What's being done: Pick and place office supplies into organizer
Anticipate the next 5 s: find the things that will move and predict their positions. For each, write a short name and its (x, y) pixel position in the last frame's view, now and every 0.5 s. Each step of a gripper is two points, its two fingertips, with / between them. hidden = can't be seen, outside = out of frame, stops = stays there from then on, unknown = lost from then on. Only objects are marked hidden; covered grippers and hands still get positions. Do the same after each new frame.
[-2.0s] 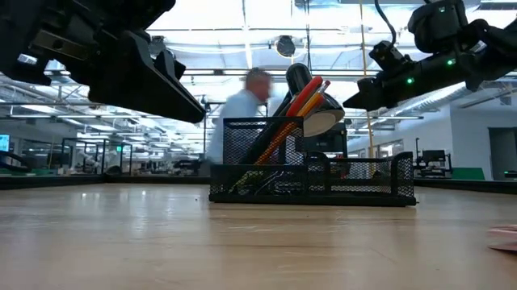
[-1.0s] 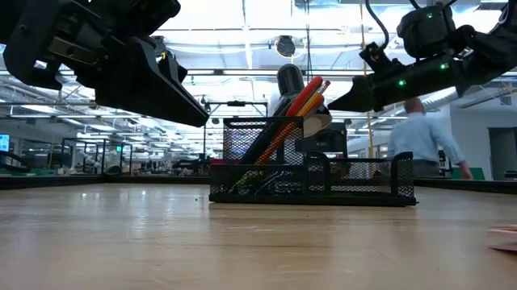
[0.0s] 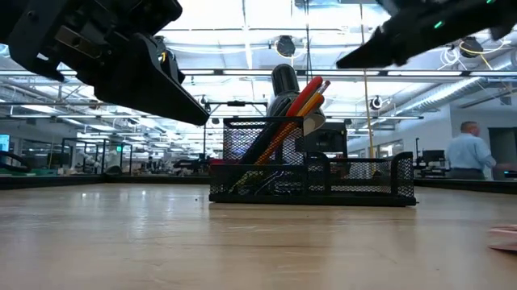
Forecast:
robot's left gripper: (211, 120)/(206, 118) (203, 125)/(198, 121) (209, 107)/(203, 102) (209, 108)/(203, 103) (209, 106)/(204, 100) (195, 3)/outside outside outside outside outside outside
robot's right gripper: (336, 59)/(336, 59) (391, 51)/(385, 54) (414, 135)/(405, 136) (398, 163)/(392, 164) (401, 136)/(394, 139) outside outside outside outside outside outside

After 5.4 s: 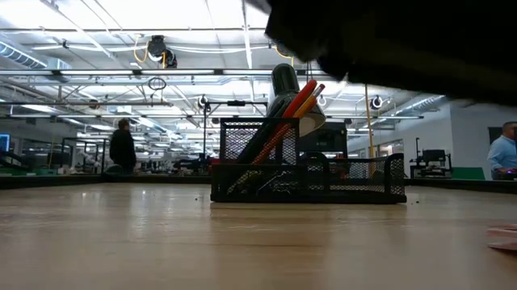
pink sticky note pad: (507, 238) (507, 238) (507, 238) (507, 238) (502, 237) (477, 236) (456, 231) (452, 228) (452, 228) (450, 203) (446, 175)
robot's left gripper: outside (511, 178)/outside (488, 196)/outside (454, 194)/(485, 238) (440, 187)/(471, 226) (452, 181)/(492, 227) (417, 178)/(413, 253) (408, 160)/(407, 233) (390, 187)/(373, 261) (394, 216)/(380, 286) (382, 192)/(388, 245)
robot's right gripper: outside outside outside outside outside outside outside (459, 117)/(427, 130) (422, 171)/(404, 175) (437, 200)/(421, 202) (449, 217)/(430, 218)

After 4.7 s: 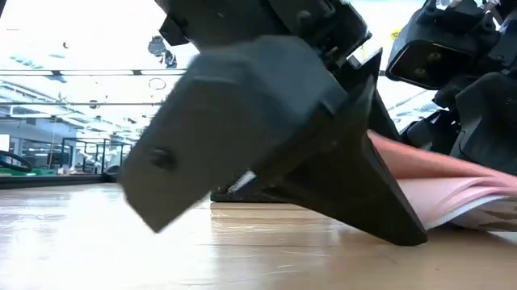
pink sticky note pad: (448, 187) (444, 168) (444, 164) (436, 161) (408, 66) (354, 28) (362, 26) (361, 31) (359, 37) (357, 59) (354, 93)
robot's left gripper: (396, 205)/(393, 267) (382, 188)/(397, 237) (384, 165)/(402, 208) (412, 196)/(413, 200) (369, 94)/(369, 95) (335, 36)/(335, 36) (347, 30)/(347, 30) (348, 36)/(349, 36) (353, 46)/(355, 46) (287, 26)/(287, 26) (166, 56)/(164, 57)
robot's right gripper: (445, 215)/(427, 216) (459, 220)/(439, 222) (471, 225)/(448, 226) (472, 225)/(449, 226) (453, 222)/(434, 222) (423, 171)/(406, 166) (405, 59)/(386, 59) (405, 27)/(390, 31) (401, 24)/(400, 24) (399, 30)/(399, 30) (374, 78)/(374, 78)

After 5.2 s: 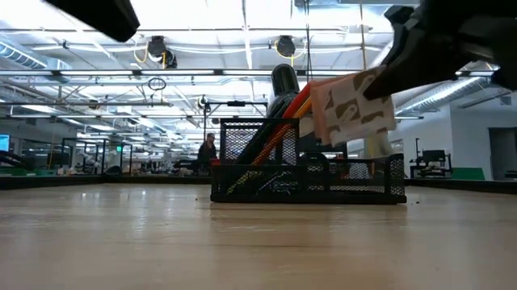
pink sticky note pad: (353, 106) (348, 134) (348, 155) (355, 164) (364, 177) (365, 185) (365, 187) stops
robot's left gripper: (141, 37)/(138, 37) (142, 31)/(138, 31) (142, 31)/(138, 31) (140, 27)/(136, 27) (126, 18)/(122, 18) (126, 18)/(122, 18) (126, 18)/(122, 18) (127, 17)/(122, 16) (129, 7)/(124, 6) outside outside
robot's right gripper: (368, 87)/(368, 87) (354, 133)/(354, 133) (353, 141)/(353, 141) (351, 157)/(351, 157) (354, 170)/(354, 168) (355, 182)/(354, 173) (363, 185)/(361, 173) (354, 160)/(353, 150) (352, 31)/(351, 31) outside (396, 15)/(396, 15)

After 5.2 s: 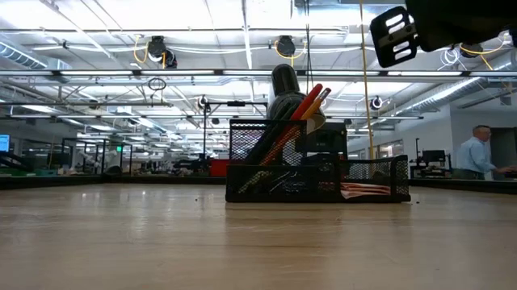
robot's left gripper: outside outside outside outside (168, 45)/(168, 45) (184, 41)/(184, 41) (139, 27)/(139, 27) (138, 34)/(138, 34) (138, 35)/(138, 35) (112, 32)/(112, 32) (106, 64)/(106, 64)
robot's right gripper: (406, 4)/(406, 4) outside (342, 20)/(342, 20) (383, 23)/(383, 23) (392, 56)/(392, 56) (388, 53)/(388, 53) (393, 65)/(393, 65) (398, 68)/(398, 68) (402, 65)/(402, 65) stops

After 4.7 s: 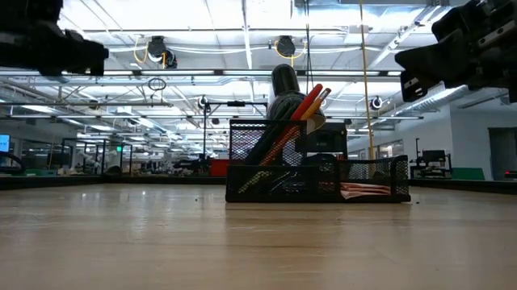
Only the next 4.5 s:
robot's left gripper: (107, 49)/(107, 49) (107, 60)/(107, 60) (108, 68)/(106, 67) stops

